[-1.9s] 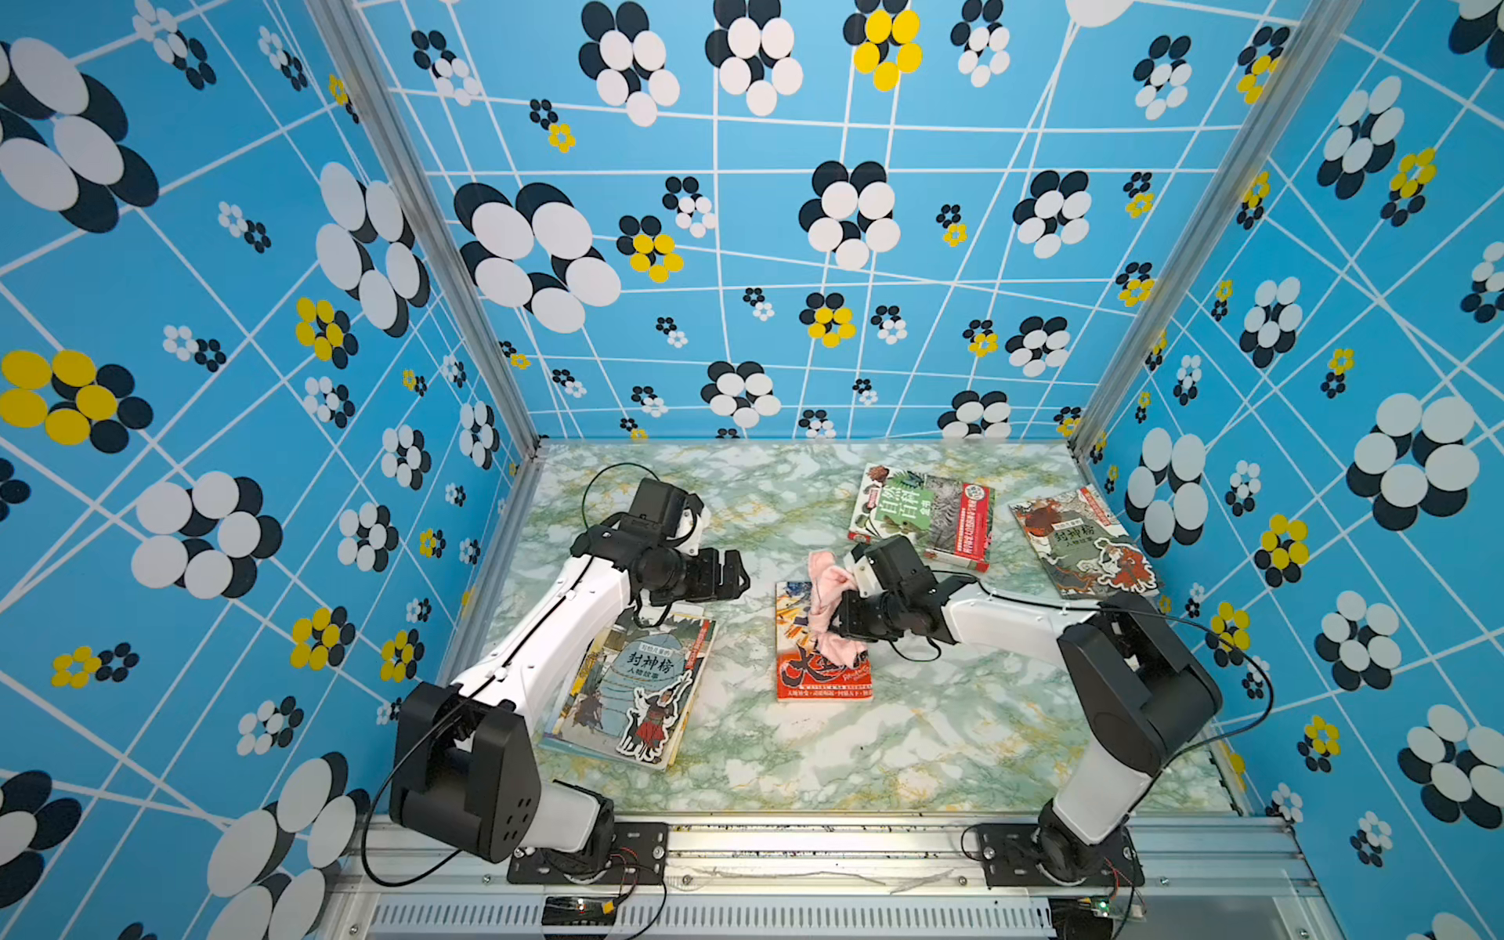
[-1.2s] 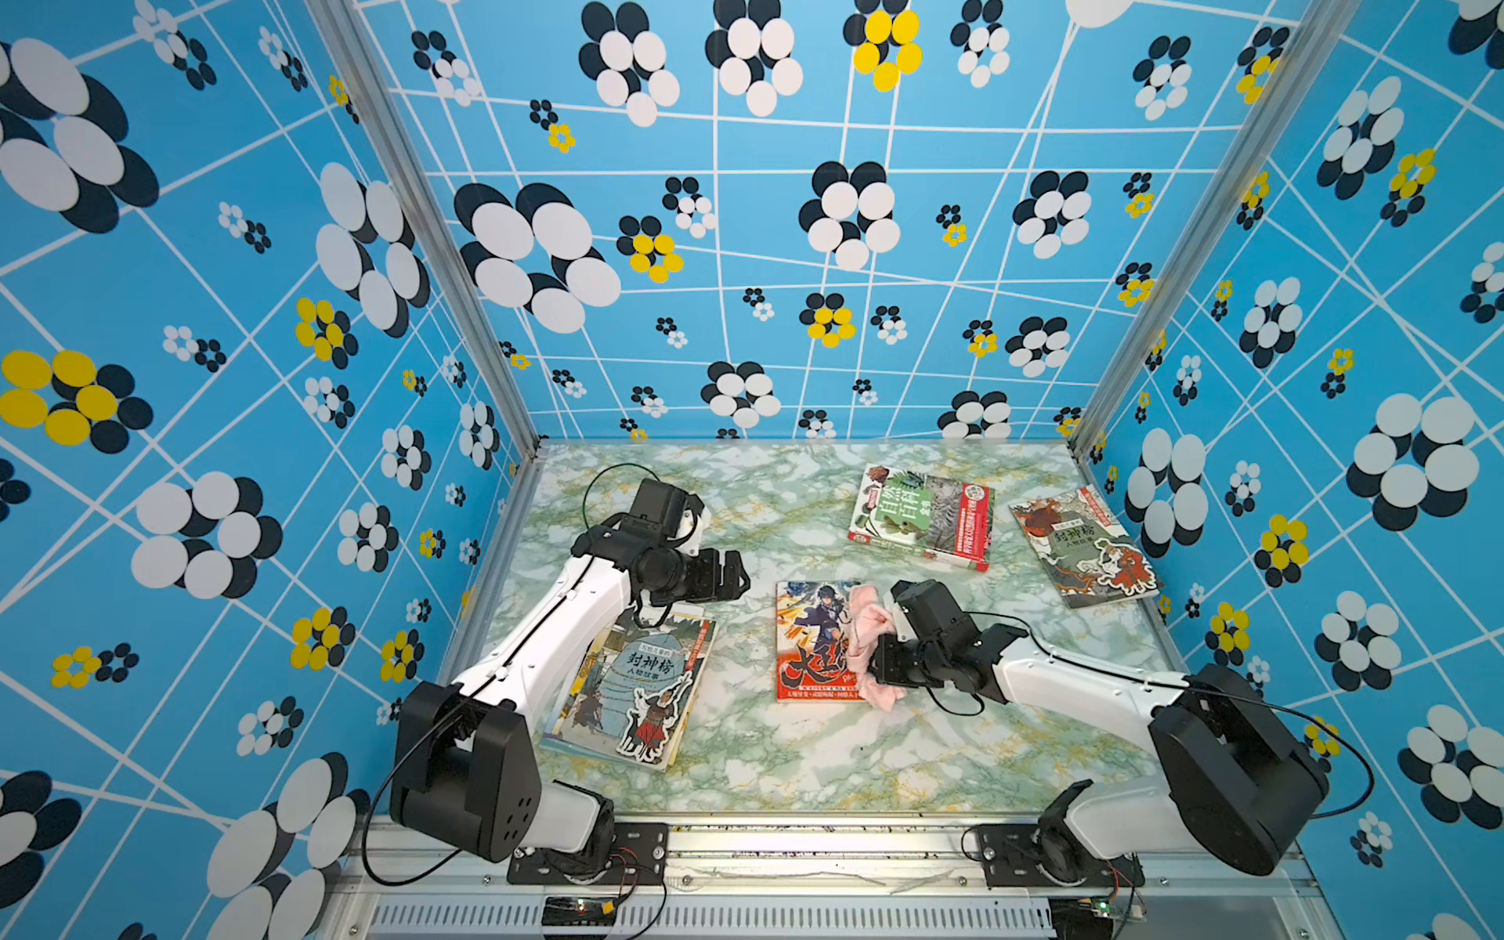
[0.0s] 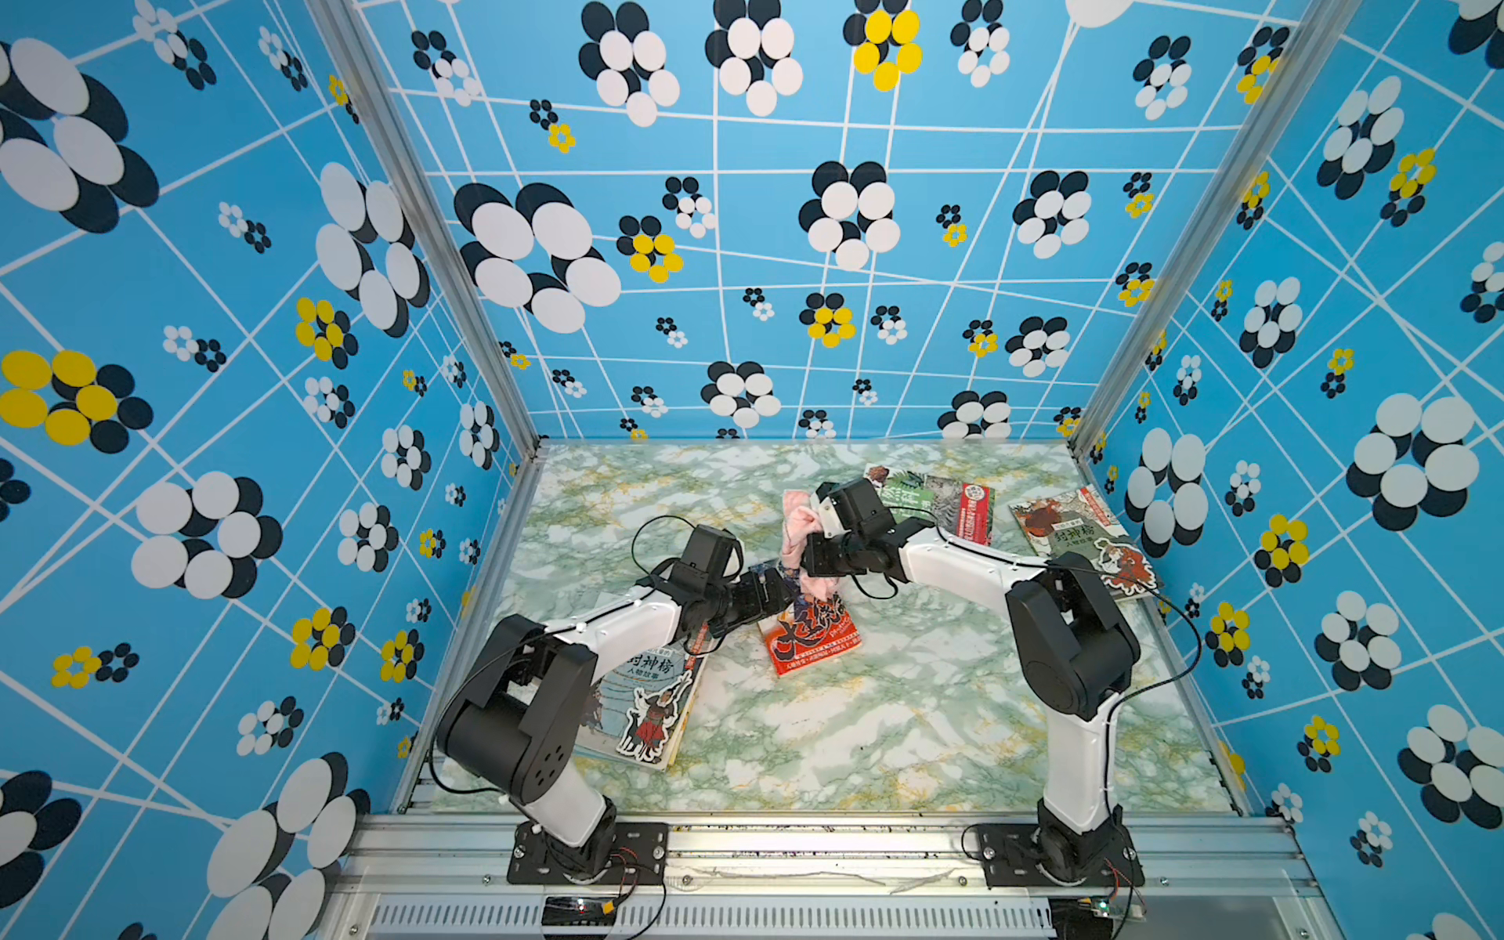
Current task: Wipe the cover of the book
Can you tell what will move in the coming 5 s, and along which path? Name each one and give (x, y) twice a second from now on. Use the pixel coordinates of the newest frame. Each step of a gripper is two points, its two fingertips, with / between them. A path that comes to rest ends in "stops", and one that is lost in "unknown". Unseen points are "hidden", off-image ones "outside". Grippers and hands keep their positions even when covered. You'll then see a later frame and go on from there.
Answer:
pink cloth: (804, 545) (814, 572) (826, 587) (845, 580) (868, 595) (840, 618) (818, 664) (807, 672) (828, 656) (829, 675) (838, 683)
red-orange illustrated book: (801, 611) (807, 614) (813, 626) (818, 656) (823, 686) stops
robot's left gripper: (749, 616)/(794, 597) (762, 601)/(802, 582) (770, 589)/(808, 570) (764, 594)/(800, 574) (766, 629)/(807, 611) (750, 674)/(793, 655) stops
robot's right gripper: (799, 559)/(805, 559) (824, 611)/(829, 612) (799, 560)/(803, 562) (833, 601)/(837, 603) (857, 617)/(863, 618) (818, 722)/(823, 722) (800, 660)/(803, 661) (846, 680)/(850, 681) (815, 705)/(819, 706) (806, 639)/(810, 640) (824, 745)/(828, 745)

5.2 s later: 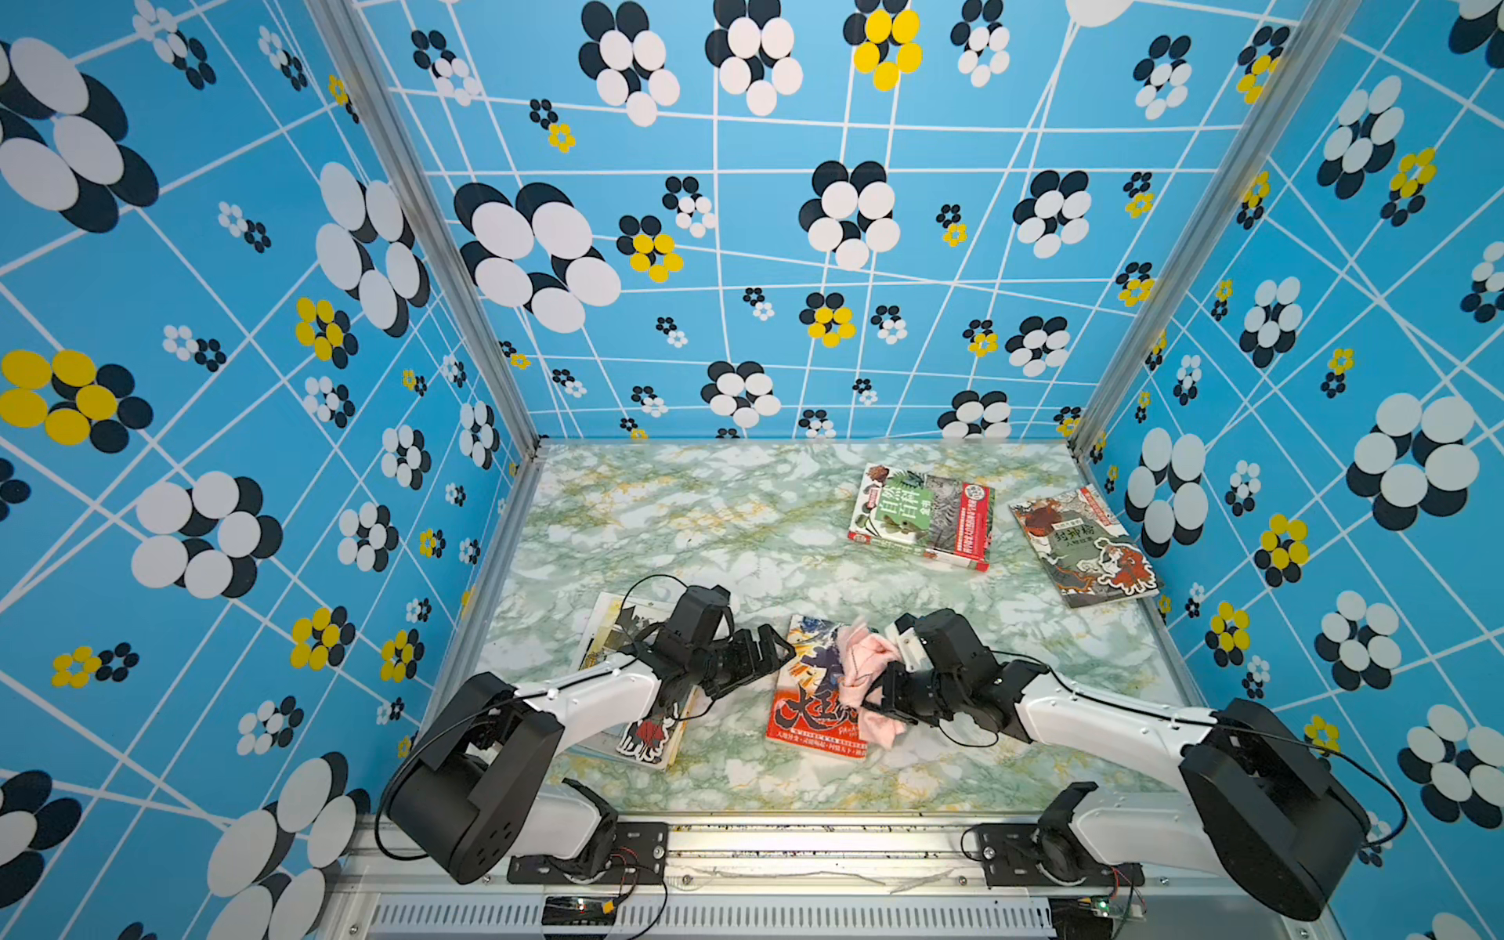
pink cloth: (869, 681) (877, 642) (874, 642) (867, 653) (860, 660) (816, 645) (783, 640) (811, 625) (881, 570) (954, 505) (974, 462)
red-orange illustrated book: (823, 686) (827, 670) (827, 667) (817, 669) (785, 660) (709, 623) (659, 637) (636, 658) stops
robot's left gripper: (752, 675)/(794, 654) (778, 683)/(821, 665) (785, 672)/(827, 653) (795, 656)/(815, 648) (769, 651)/(776, 648) (681, 622)/(688, 617) (629, 632)/(637, 625) (575, 655)/(614, 604) (606, 627)/(639, 579) (722, 544)/(757, 516) (820, 531)/(852, 506)
robot's right gripper: (861, 702)/(866, 704) (870, 656)/(875, 659) (865, 655)/(869, 657) (854, 674)/(859, 677) (851, 676)/(855, 679) (792, 658)/(797, 660) (771, 654)/(776, 655) (796, 647)/(801, 649) (876, 585)/(882, 587) (948, 511)/(953, 513) (983, 435)/(988, 438)

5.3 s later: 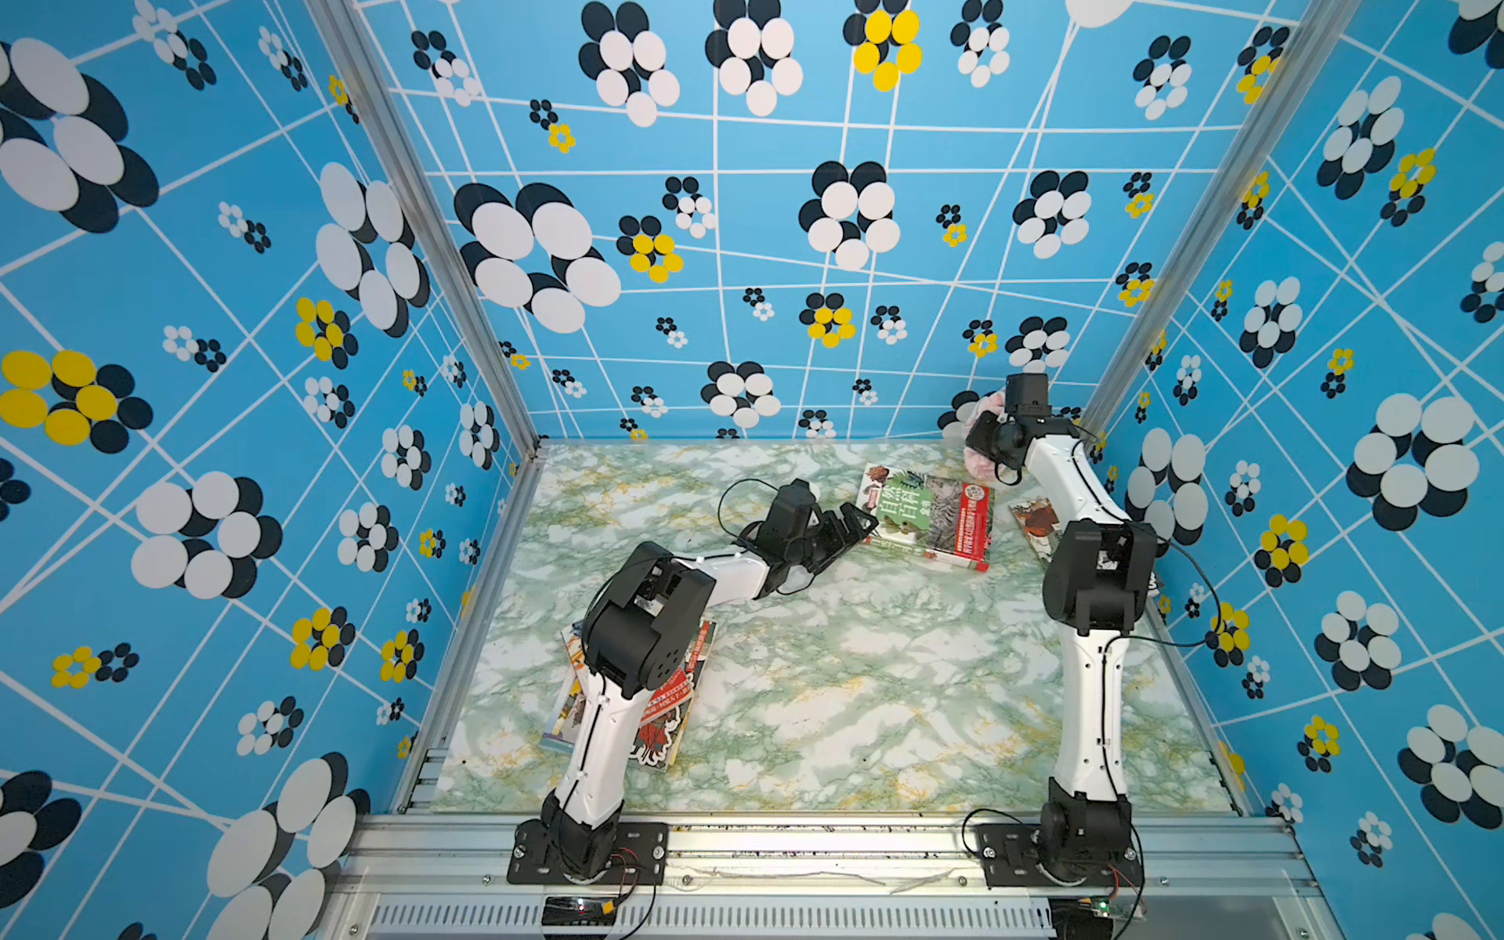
pink cloth: (985, 439) (982, 461) (978, 482) (937, 535) (904, 589) (899, 606) (846, 580) (843, 583) (792, 581) (790, 568) (833, 554)
green book with red band: (921, 515) (921, 515) (913, 524) (872, 544) (835, 580) (829, 621) stops
robot's left gripper: (844, 547)/(877, 521) (854, 550)/(888, 524) (854, 555)/(888, 529) (819, 557)/(852, 530) (775, 586)/(811, 562) (778, 629)/(820, 608) (749, 591)/(793, 570) (733, 588)/(780, 573) (718, 588)/(768, 577) stops
robot's right gripper: (979, 439)/(984, 442) (979, 470)/(984, 473) (975, 488)/(980, 491) (937, 546)/(941, 549) (881, 611)/(886, 613) (902, 616)/(908, 617) (828, 601)/(833, 601) (847, 600)/(852, 601) (800, 593)/(805, 594) (800, 573)/(806, 574) (863, 560)/(867, 562)

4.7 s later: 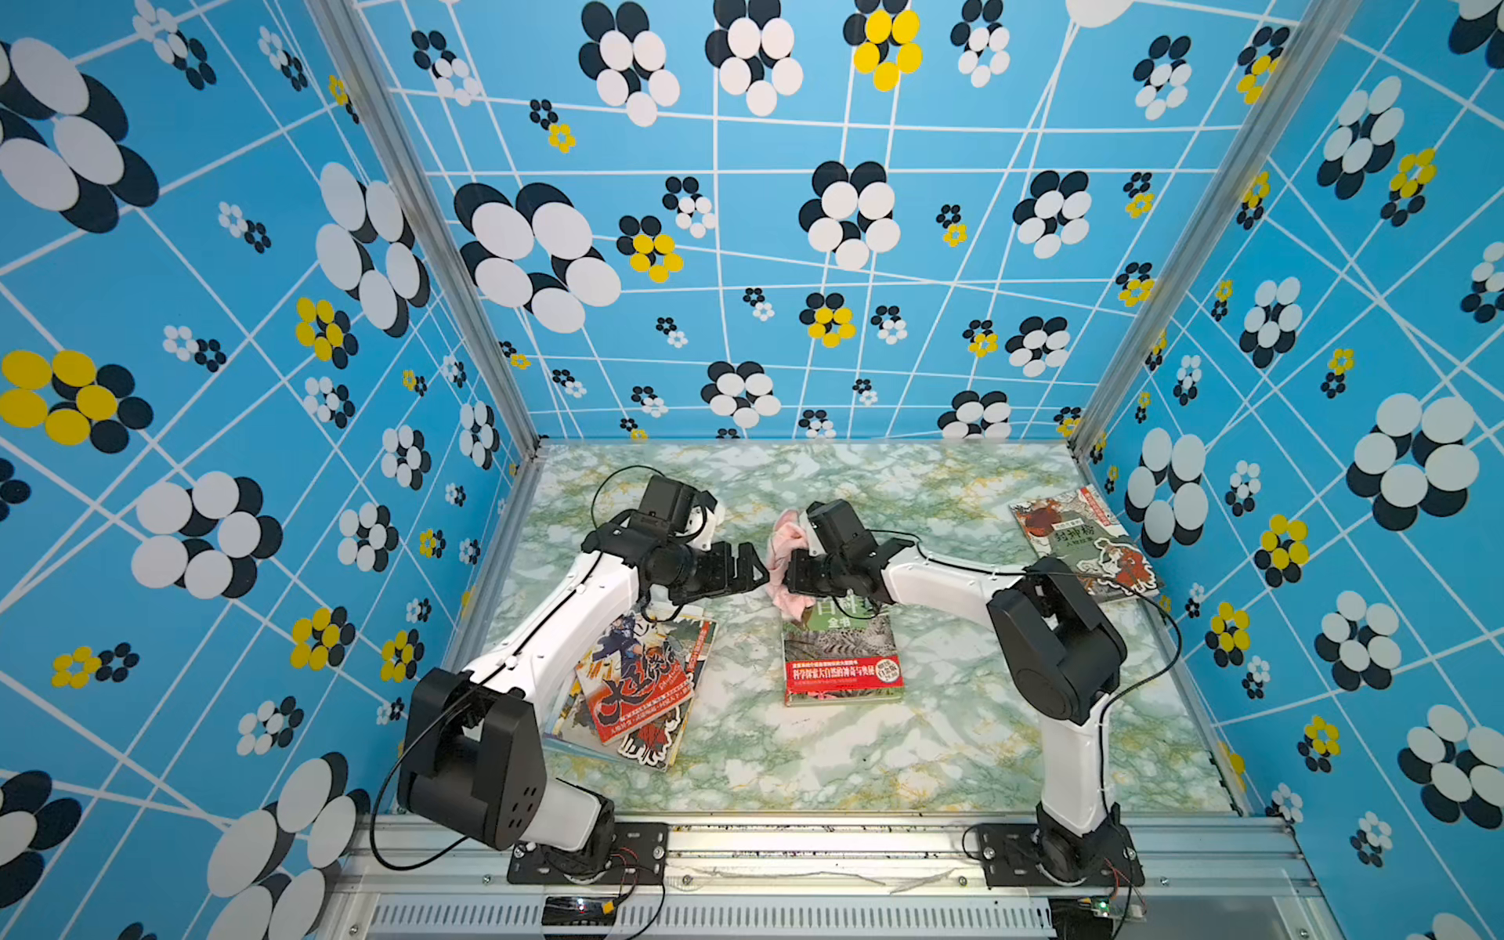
pink cloth: (790, 564) (851, 550) (851, 552) (783, 573) (855, 573) (872, 582) (811, 597) (807, 605) (871, 616) (839, 633) (819, 650)
robot's right gripper: (784, 578)/(790, 579) (836, 559)/(841, 561) (845, 566)/(850, 568) (780, 588)/(785, 588) (850, 583)/(856, 584) (847, 596)/(852, 598) (787, 615)/(792, 616) (844, 615)/(850, 616) (852, 627)/(858, 628) (790, 658)/(796, 658) (879, 665)/(886, 665)

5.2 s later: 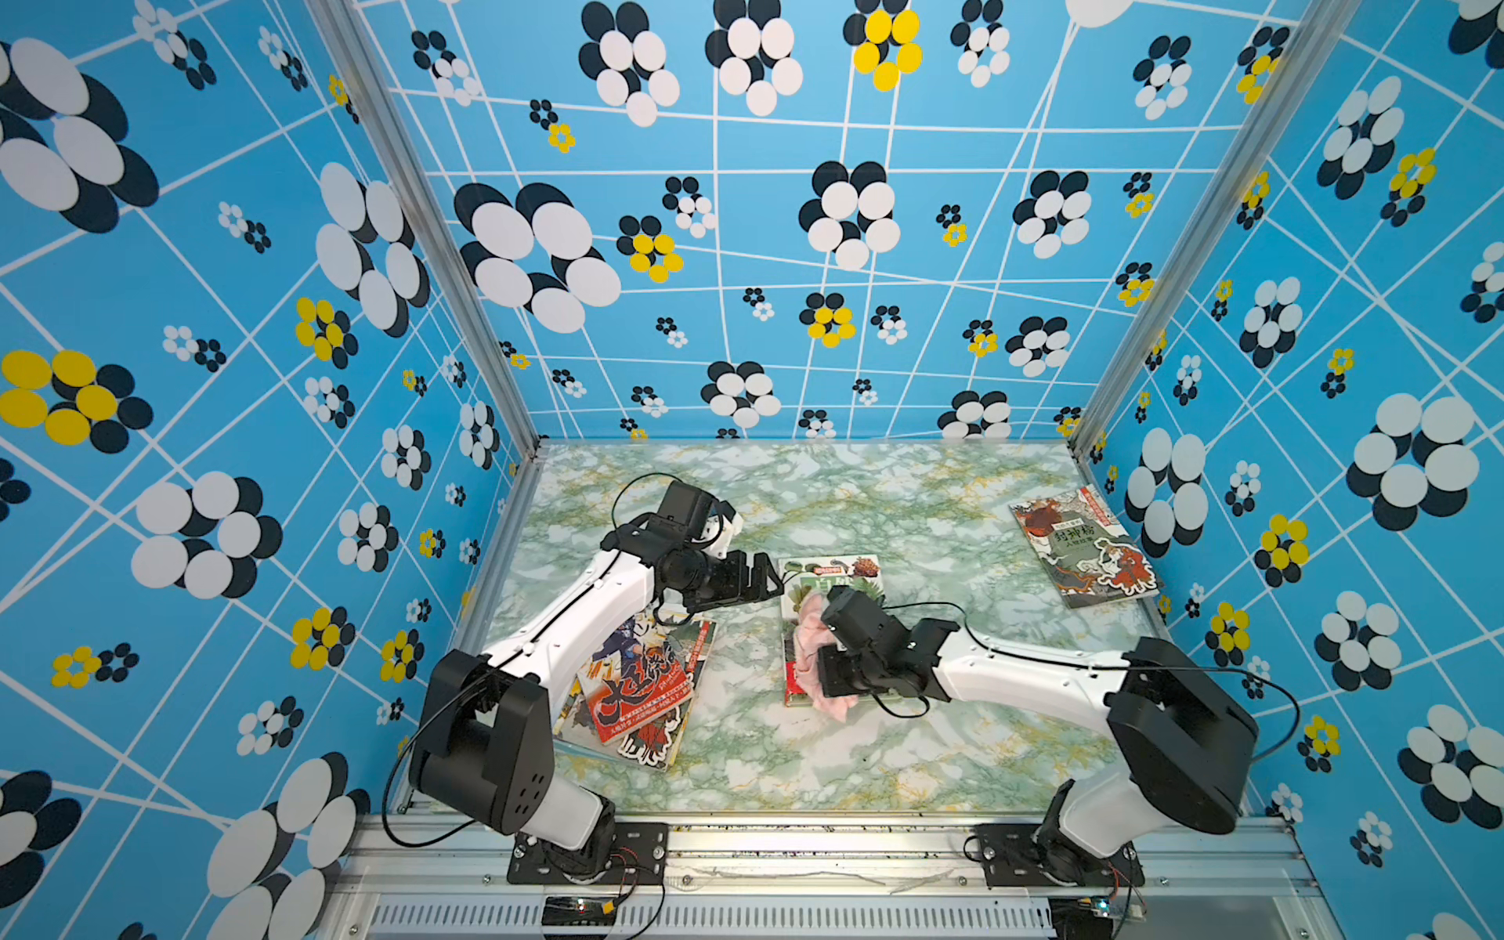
pink cloth: (818, 656) (819, 668) (844, 663) (850, 665) (876, 680) (901, 694) (870, 643) (801, 548) (800, 631) (881, 659) (921, 627)
robot's left gripper: (733, 599)/(782, 590) (734, 600)/(784, 591) (735, 600)/(784, 591) (737, 602)/(786, 592) (737, 602)/(786, 592) (738, 602)/(786, 592) (738, 601)/(787, 592) (730, 594)/(780, 585) (726, 590)/(775, 576) (754, 626)/(798, 604) (772, 633)/(812, 616)
robot's right gripper: (821, 675)/(827, 674) (865, 682)/(871, 682) (800, 685)/(806, 684) (861, 683)/(867, 683) (861, 567)/(867, 568) (895, 658)/(902, 659) (918, 626)/(925, 626) (798, 567)/(803, 567) (784, 673)/(789, 673) (906, 653)/(911, 654) (900, 640)/(905, 642)

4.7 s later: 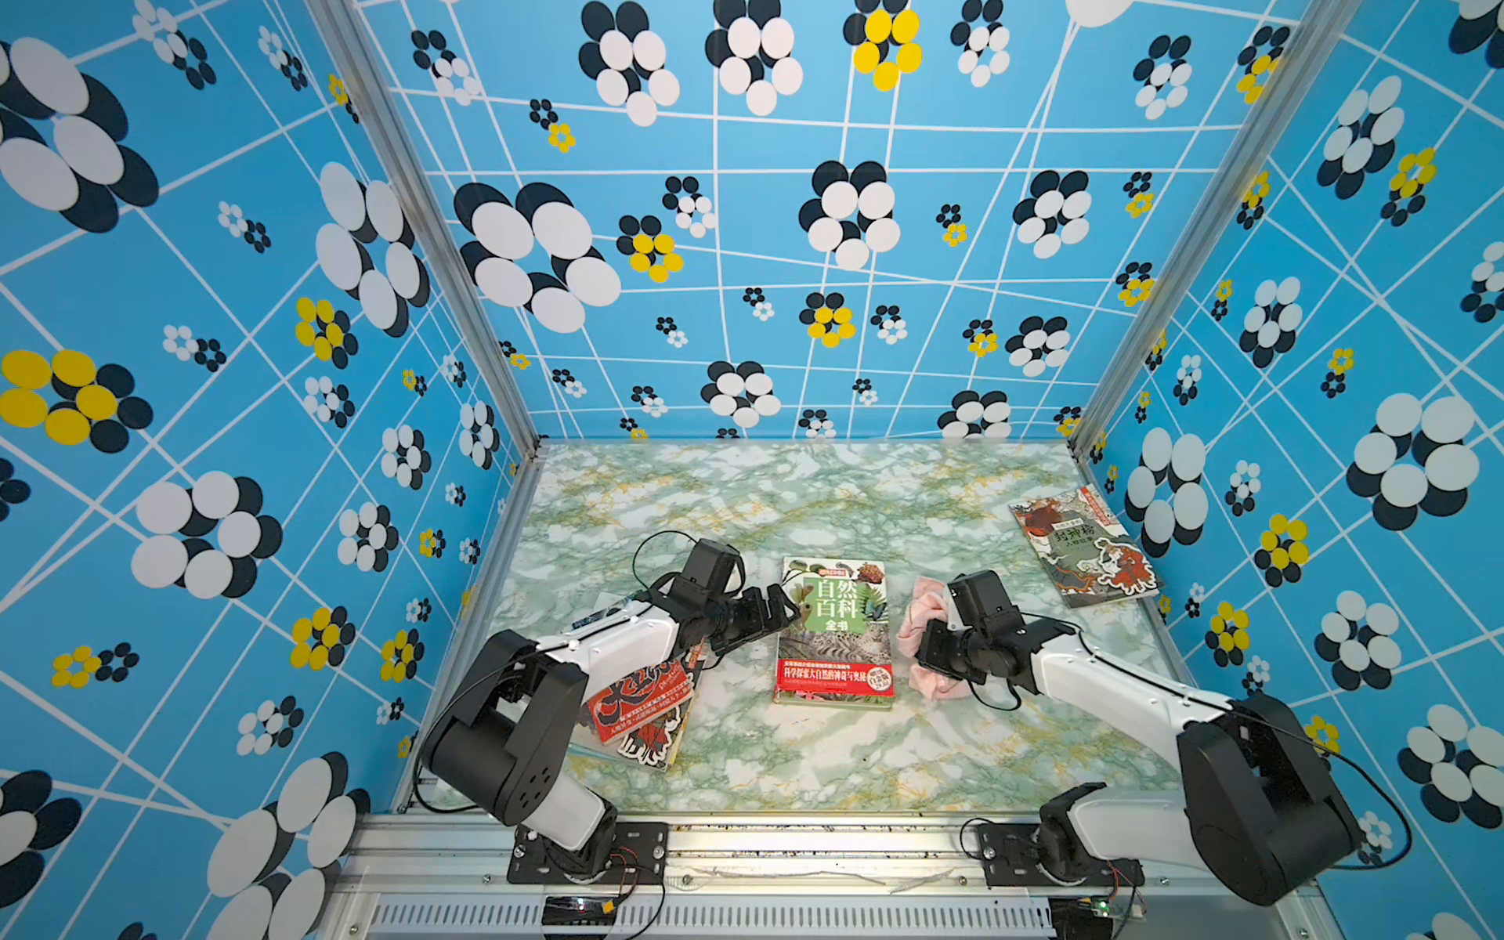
pink cloth: (928, 639) (916, 620) (907, 604) (884, 620) (879, 623) (879, 615) (889, 601) (942, 569) (1036, 549) (1060, 539) (1035, 559)
green book with red band: (834, 630) (834, 627) (834, 625) (830, 606) (820, 620) (721, 622) (641, 626) (637, 639) stops
robot's left gripper: (754, 634)/(799, 614) (783, 631)/(821, 615) (785, 632)/(820, 609) (817, 612)/(849, 598) (790, 635)/(811, 628) (735, 626)/(749, 619) (623, 645)/(632, 628) (575, 682)/(599, 622) (617, 647)/(650, 597) (705, 599)/(749, 573) (788, 566)/(834, 551)
robot's right gripper: (918, 653)/(923, 655) (891, 633)/(896, 635) (886, 625)/(890, 628) (866, 637)/(870, 640) (863, 641)/(867, 644) (854, 638)/(858, 640) (876, 610)/(880, 613) (932, 565)/(937, 567) (1073, 504)/(1079, 508) (1057, 551)/(1062, 555) (1001, 555)/(1005, 559)

